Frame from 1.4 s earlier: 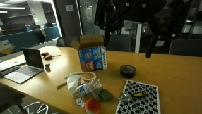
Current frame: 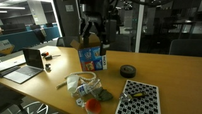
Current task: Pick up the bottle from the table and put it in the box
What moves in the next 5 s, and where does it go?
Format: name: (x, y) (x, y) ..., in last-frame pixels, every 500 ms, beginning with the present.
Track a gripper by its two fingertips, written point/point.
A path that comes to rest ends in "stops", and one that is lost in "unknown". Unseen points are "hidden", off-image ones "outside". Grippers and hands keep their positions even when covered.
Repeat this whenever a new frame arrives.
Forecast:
clear plastic water bottle: (87, 88) (87, 88) (87, 88) (87, 88) (87, 88) (88, 91) (94, 84) (106, 58) (101, 48) (96, 39) (92, 34)
red and white plush toy: (93, 107) (93, 107) (93, 107) (93, 107) (93, 107) (94, 106) (97, 104) stops
gripper: (103, 55)/(87, 48) (91, 57)/(86, 50) (88, 75)/(87, 66) (86, 85)/(86, 75) (84, 93)/(84, 83) (86, 96)/(86, 89) (92, 89)/(91, 85) (106, 60)/(104, 58) (108, 28)/(106, 27) (98, 28)/(97, 26) (92, 33)/(91, 30)

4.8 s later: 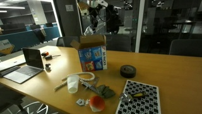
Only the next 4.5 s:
clear plastic water bottle: (93, 33) (91, 36) (89, 40) hidden hidden hidden hidden hidden hidden hidden
gripper: (94, 31)/(93, 28) (91, 37)/(89, 35) (88, 43)/(86, 39) (88, 44)/(85, 39) (94, 32)/(87, 31) (103, 22)/(91, 24) (99, 28)/(85, 29) (87, 34)/(74, 32) (83, 38)/(69, 34) (83, 38)/(69, 35)

